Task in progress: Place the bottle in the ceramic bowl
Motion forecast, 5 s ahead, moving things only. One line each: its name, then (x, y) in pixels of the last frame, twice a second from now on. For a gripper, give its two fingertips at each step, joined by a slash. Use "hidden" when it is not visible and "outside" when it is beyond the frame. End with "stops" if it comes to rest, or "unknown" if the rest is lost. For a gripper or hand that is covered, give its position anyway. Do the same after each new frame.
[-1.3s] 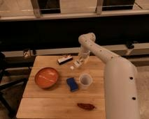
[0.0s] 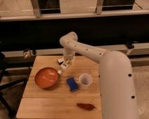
clear bottle with white cap: (65, 65) (58, 68) (55, 71) (53, 73) (52, 75) (51, 77) (50, 78) (50, 78) stops
robot gripper: (70, 65)/(64, 62) (63, 67)/(57, 64) (60, 70)/(54, 68) (58, 72)/(52, 70) (57, 74)/(50, 72) (56, 75)/(49, 73) (57, 76)/(48, 73) (59, 77)/(46, 73) (59, 77)/(45, 73) stops

